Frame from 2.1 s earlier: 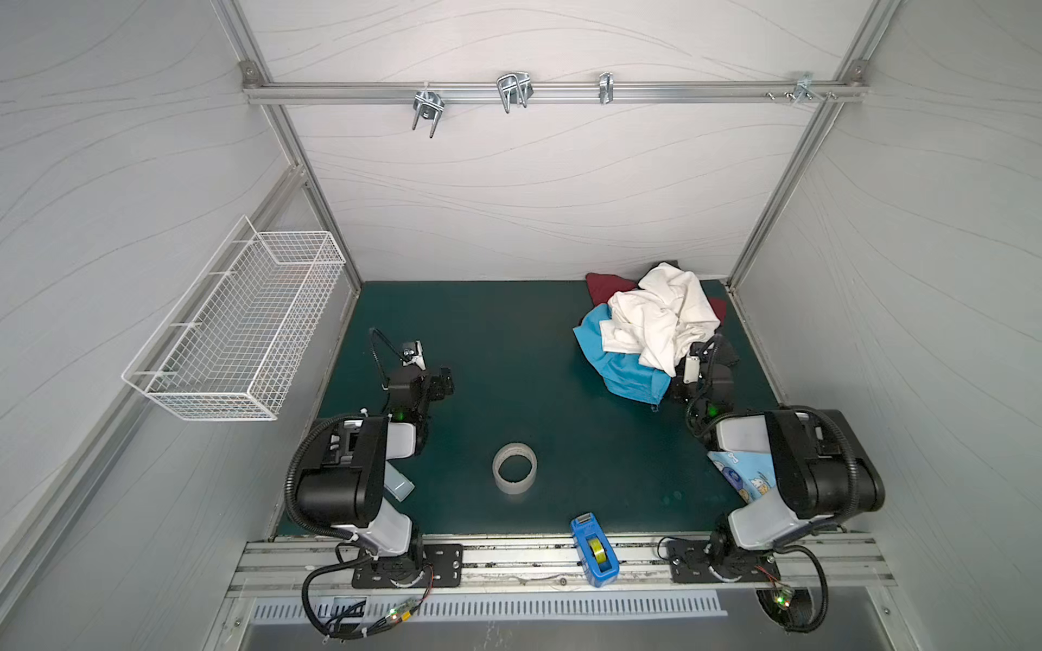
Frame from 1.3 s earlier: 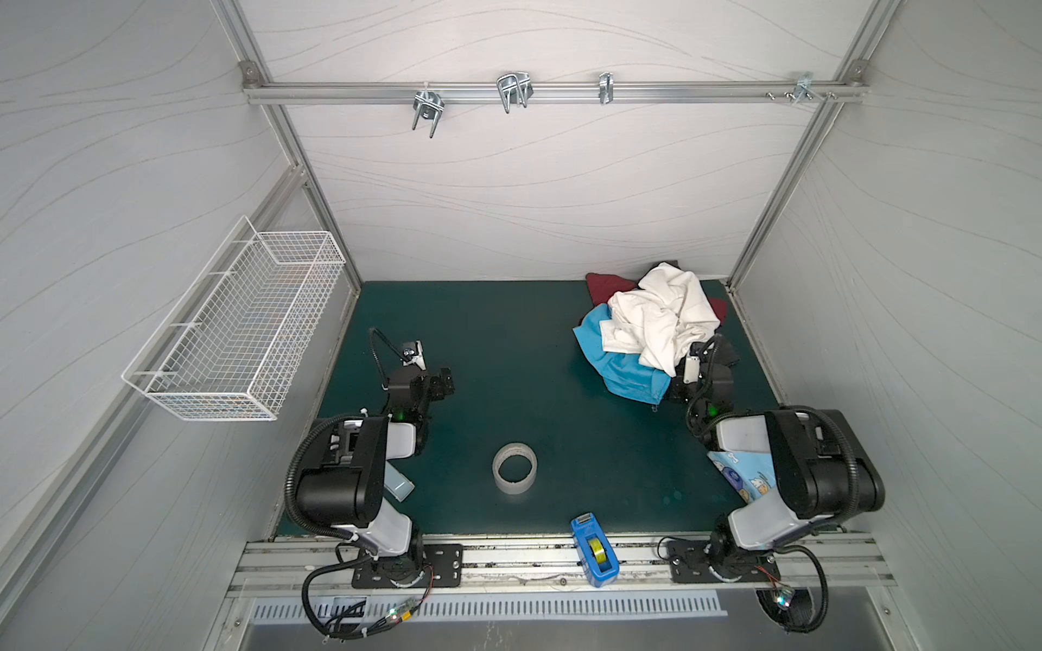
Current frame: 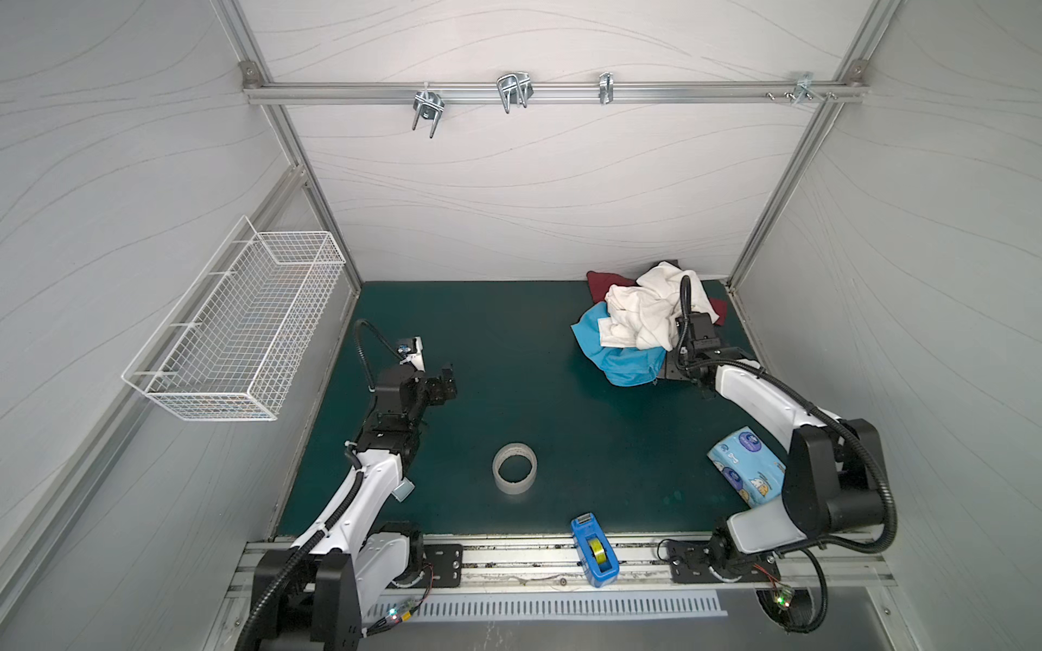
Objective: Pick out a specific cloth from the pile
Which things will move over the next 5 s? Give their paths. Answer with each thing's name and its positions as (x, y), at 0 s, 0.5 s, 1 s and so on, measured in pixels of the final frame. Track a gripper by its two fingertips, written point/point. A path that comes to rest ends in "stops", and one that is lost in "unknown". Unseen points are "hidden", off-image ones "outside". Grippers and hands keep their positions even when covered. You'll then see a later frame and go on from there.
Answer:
turquoise blue cloth: (622, 343) (624, 353) (624, 353) (624, 353) (624, 353) (624, 353) (623, 353) (620, 350) (619, 340) (627, 325) (641, 312)
white cloth: (654, 309) (656, 314) (658, 315) (659, 316) (659, 316) (659, 316) (659, 316) (659, 316) (651, 306) (641, 287) (636, 278)
left gripper: (451, 369)/(454, 389) (480, 360)/(475, 382) (494, 369)/(483, 394) (505, 377)/(491, 400) (516, 386)/(502, 404) (523, 391)/(517, 402) stops
right gripper: (664, 358)/(661, 376) (659, 365)/(659, 387) (650, 377)/(650, 401) (636, 388)/(637, 412) (634, 384)/(634, 408) (637, 380)/(637, 402) (640, 383)/(638, 402) (642, 381)/(640, 400) (657, 345)/(653, 364) (671, 298)/(668, 314) (689, 270)/(685, 285)

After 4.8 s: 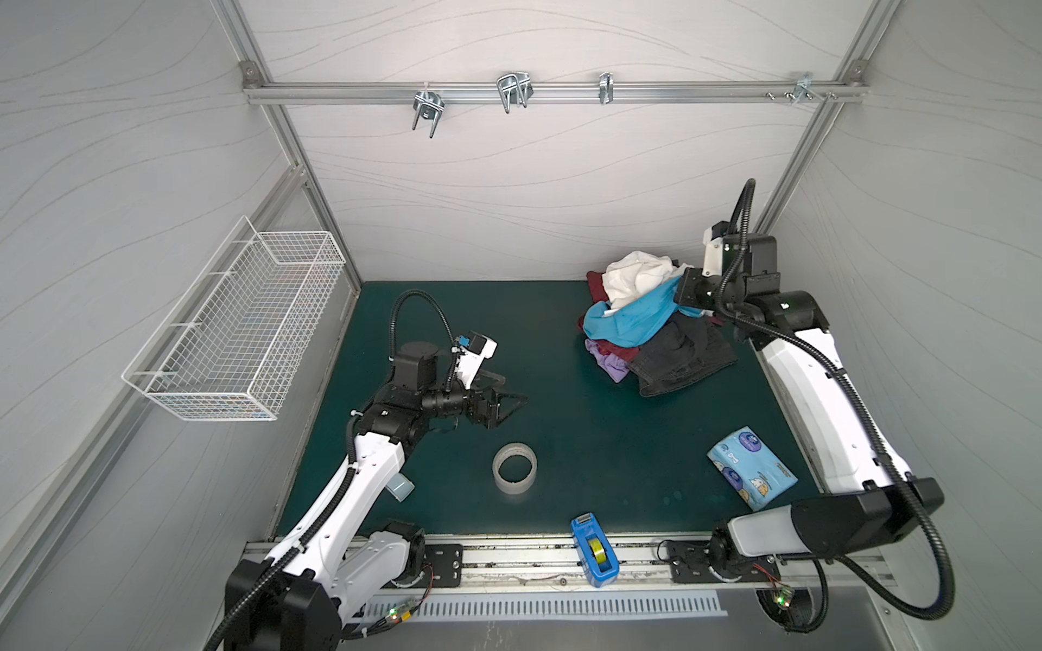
turquoise blue cloth: (635, 316) (654, 304) (664, 296) (682, 291) (600, 311) (533, 325) (510, 349) (512, 363) (505, 363) (485, 358) (459, 354)
white cloth: (640, 280) (628, 273) (588, 280) stops
left gripper: (529, 397)/(521, 405) (529, 397)/(521, 405) (529, 395)/(521, 405) (525, 392)/(517, 402) (518, 387)/(510, 400) (515, 383)/(506, 397) stops
right gripper: (681, 283)/(677, 298) (705, 242)/(700, 259) (739, 216)/(733, 228) (750, 189)/(746, 196) (626, 171)/(623, 178) (542, 188)/(539, 195) (518, 268)/(517, 275) (522, 329)/(522, 336) (521, 365)/(519, 375) (504, 367)/(503, 377) (488, 368)/(490, 379)

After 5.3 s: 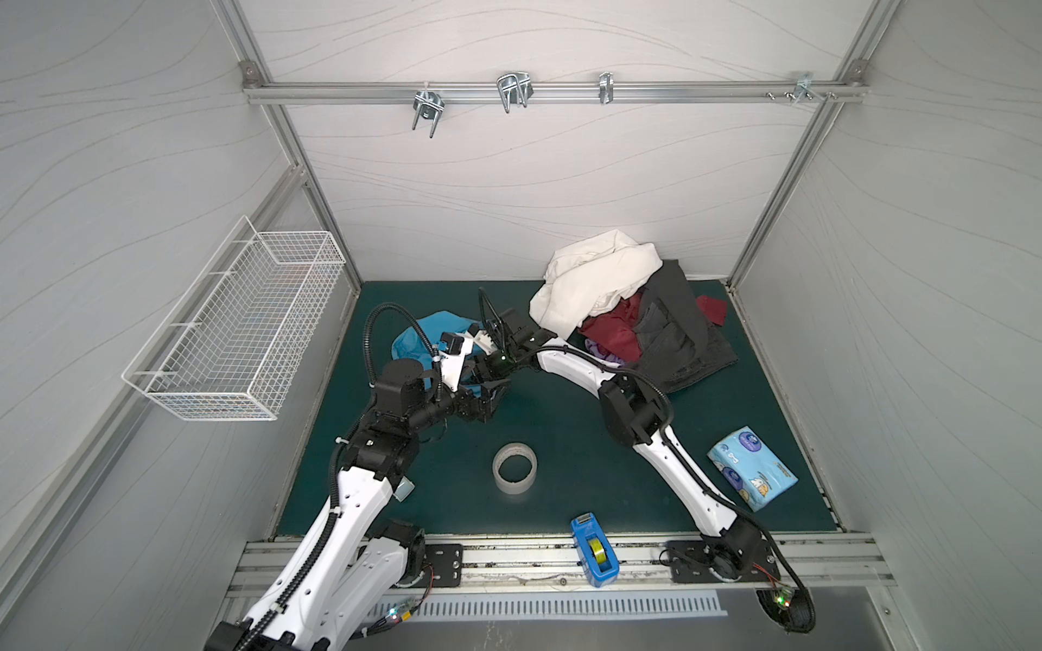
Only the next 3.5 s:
left gripper: (508, 381)/(498, 399) (506, 381)/(497, 400) (505, 380)/(495, 400) (494, 381)/(487, 402) (454, 389)/(458, 408) (447, 380)/(454, 398) (444, 372)/(451, 390) (441, 369)/(448, 387)
right gripper: (480, 369)/(484, 381) (469, 373)/(482, 386) (543, 357)/(548, 373) (640, 346)/(641, 366) (672, 377)/(671, 394) (658, 375)/(660, 393) stops

